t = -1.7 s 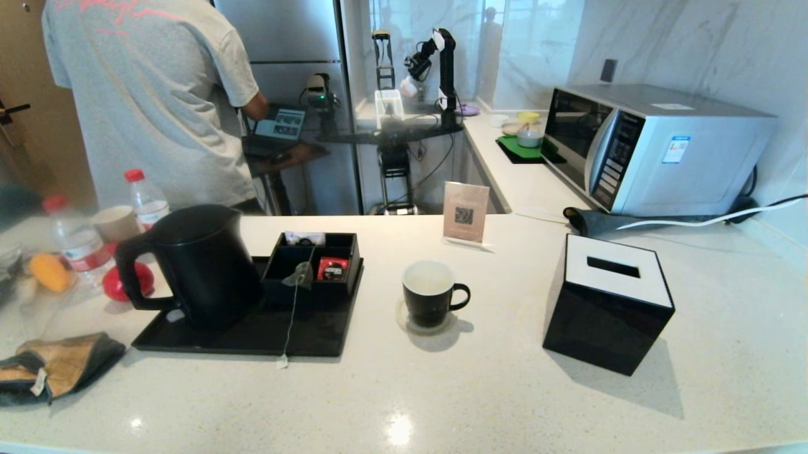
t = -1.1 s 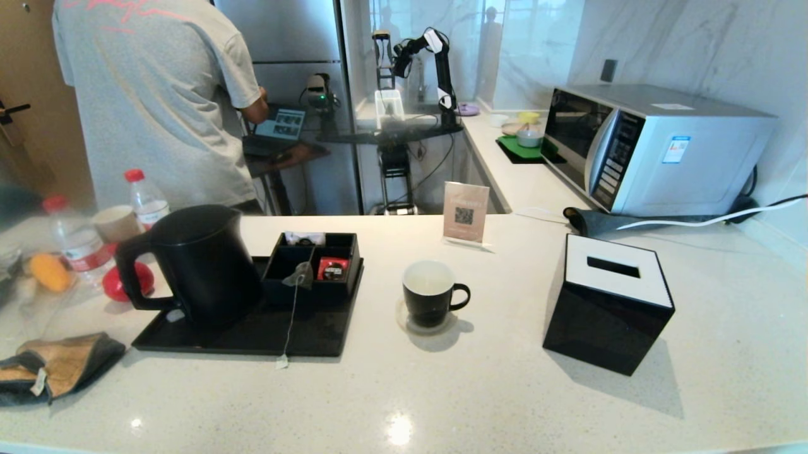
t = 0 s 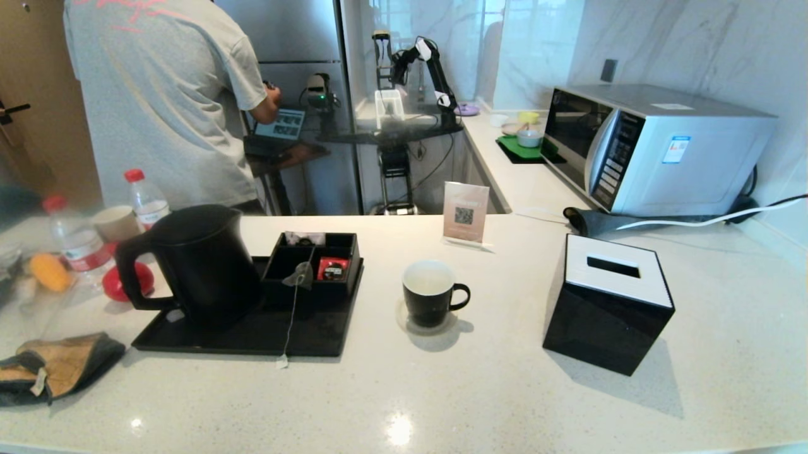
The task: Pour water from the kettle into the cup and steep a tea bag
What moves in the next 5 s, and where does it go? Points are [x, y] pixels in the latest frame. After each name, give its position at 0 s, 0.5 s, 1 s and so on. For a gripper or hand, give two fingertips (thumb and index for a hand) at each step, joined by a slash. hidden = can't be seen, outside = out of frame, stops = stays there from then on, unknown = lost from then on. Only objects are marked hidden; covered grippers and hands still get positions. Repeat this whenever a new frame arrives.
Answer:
person's right hand: [268, 88]/[276, 87] [268, 87]/[277, 85] [269, 86]/[278, 83] [270, 84]/[280, 84] [268, 84]/[278, 84] [263, 85]/[273, 86] [274, 91]/[283, 96] [285, 96]/[293, 106] [291, 97]/[299, 109] [289, 92]/[298, 103] [289, 91]/[298, 102]
robot's left gripper: outside outside outside outside/[2, 350] [50, 374]/[53, 373] [59, 341]/[61, 340] [66, 326]/[113, 313] [60, 332]/[131, 313] [64, 316]/[138, 297] [72, 305]/[146, 286] [71, 297]/[146, 277]

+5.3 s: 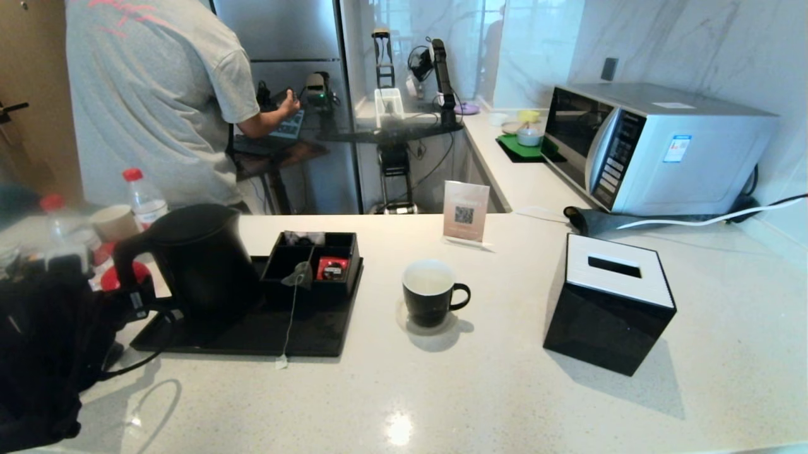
person's right hand: [289, 91]/[298, 102] [285, 87]/[295, 94] [281, 83]/[291, 87] [277, 80]/[288, 80] [284, 84]/[295, 87] [290, 91]/[301, 95] [291, 91]/[301, 96] [284, 86]/[294, 88] [281, 86]/[292, 86] [278, 86]/[289, 83] [284, 93]/[297, 98]
robot's left gripper: [70, 290]/[145, 272] [64, 288]/[140, 269] [65, 281]/[139, 262] [69, 272]/[142, 255] [75, 260]/[147, 245] [77, 256]/[148, 242] [79, 247]/[150, 235] [82, 246]/[153, 234] [103, 243]/[133, 238] [105, 242]/[130, 238] [99, 236]/[124, 231]

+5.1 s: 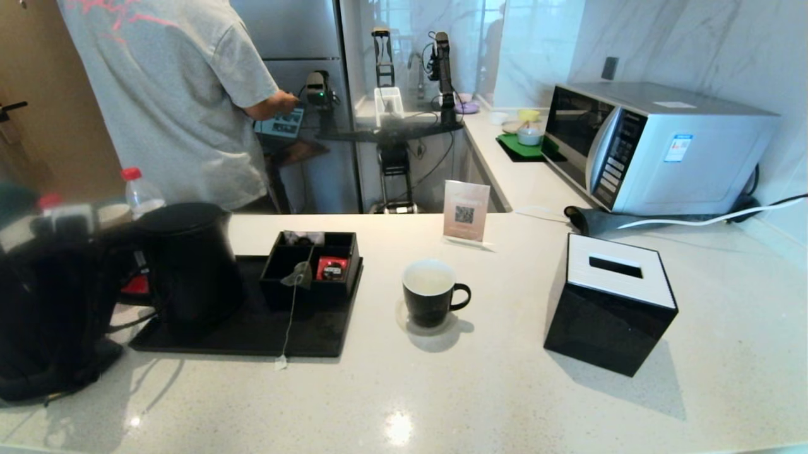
black electric kettle: [184, 262] [183, 253] [181, 244] [179, 236] [176, 240] [174, 255] [199, 251] [238, 252] [272, 267] [289, 275] [306, 282]
person's right hand: [285, 95]/[298, 100] [287, 91]/[300, 95] [290, 88]/[301, 91] [292, 84]/[303, 87] stops
robot's left gripper: [98, 234]/[122, 229] [87, 219]/[111, 214] [90, 210]/[115, 206] [82, 194]/[107, 190] [76, 193]/[103, 190] [69, 208]/[98, 205] [112, 181]/[139, 179] [164, 178]/[189, 178] [201, 188]/[226, 190] [231, 195]/[256, 199] [251, 201]/[276, 206]

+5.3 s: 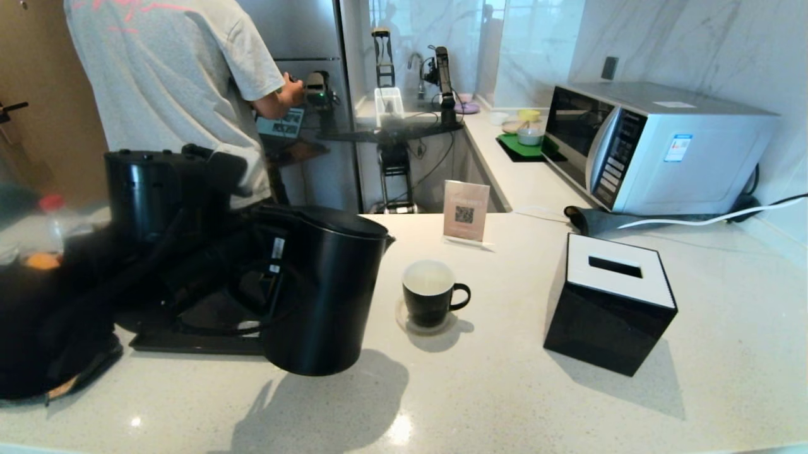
black electric kettle: [317, 288] [327, 292] [332, 295] [332, 297] [339, 293] [343, 289] [346, 288] [345, 291] stops
person's right hand: [288, 79]/[300, 82] [277, 79]/[289, 78] [255, 76]/[267, 78] [236, 89]/[247, 91] [230, 103]/[241, 105] [230, 115]/[240, 117] [229, 120]/[239, 124] [230, 122]/[240, 126] [229, 124]/[239, 127] [226, 129]/[235, 136] [225, 126]/[234, 132]
robot's left gripper: [257, 211]/[280, 216] [273, 219]/[296, 225] [283, 223]/[305, 231] [287, 224]/[309, 233] [294, 220]/[316, 229] [301, 211]/[322, 221] [308, 213]/[328, 223] stops

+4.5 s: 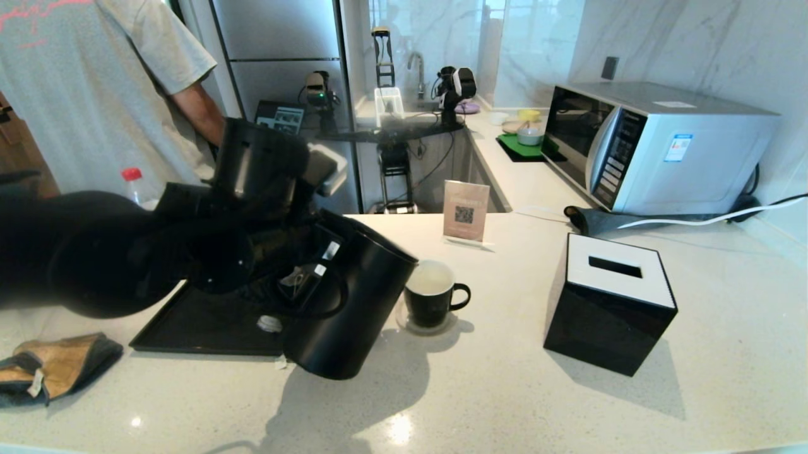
black electric kettle: [341, 291] [339, 292] [337, 293] [339, 293] [341, 293] [342, 293] [344, 293] [349, 283] [301, 248] [253, 213] [201, 188]
robot's left gripper: [307, 214]/[328, 225] [305, 215]/[325, 226] [305, 213]/[326, 225] [305, 213]/[326, 225] [307, 212]/[327, 224] [310, 212]/[330, 224] [311, 217]/[331, 229] [313, 207]/[334, 218] [304, 186]/[328, 194] [232, 147]/[261, 154] [75, 95]/[114, 96]

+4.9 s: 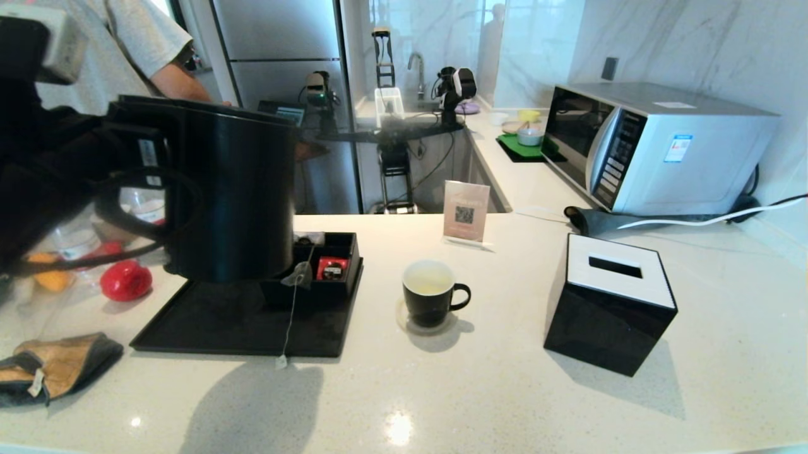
black electric kettle: [217, 188] [156, 186] [117, 196] [163, 262] [183, 266] [193, 264] [200, 262] [201, 262] [202, 262] [206, 259] [209, 257]
person's right hand: [229, 115]/[240, 125] [245, 128]/[254, 139] [256, 138]/[265, 151] [225, 148]/[230, 162] [192, 163]/[191, 178] [183, 170]/[180, 185] [178, 174]/[175, 189] [169, 149]/[172, 164] [138, 38]/[155, 51] [143, 3]/[153, 10] outside
robot's left gripper: [123, 110]/[158, 113] outside/[14, 93] outside/[17, 140] [63, 225]/[92, 219] [102, 236]/[127, 232] [118, 248]/[139, 244] [125, 255]/[145, 251] [126, 256]/[146, 252] [127, 257]/[147, 254] [115, 263]/[166, 254] [109, 264]/[172, 253]

